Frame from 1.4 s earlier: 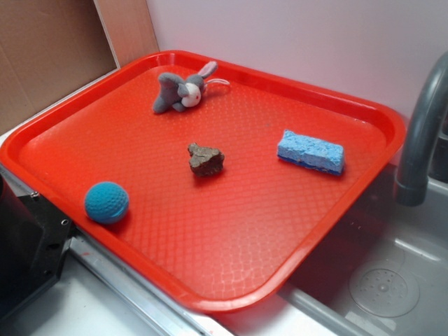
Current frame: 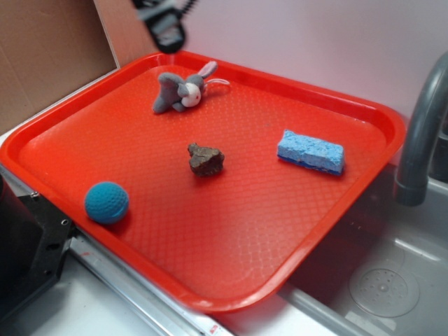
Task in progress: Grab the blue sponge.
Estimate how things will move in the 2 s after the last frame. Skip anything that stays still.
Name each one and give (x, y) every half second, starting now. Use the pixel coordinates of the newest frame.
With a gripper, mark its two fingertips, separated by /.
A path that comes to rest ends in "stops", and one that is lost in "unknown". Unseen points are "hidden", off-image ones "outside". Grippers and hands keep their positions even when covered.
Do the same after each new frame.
blue sponge: (311, 153) (311, 153) (311, 153) (307, 149) (279, 125)
robot's right gripper: (164, 7)/(178, 35) (271, 69)/(270, 105) (311, 107)/(301, 145) (324, 139)/(312, 175) (309, 140)/(304, 160)

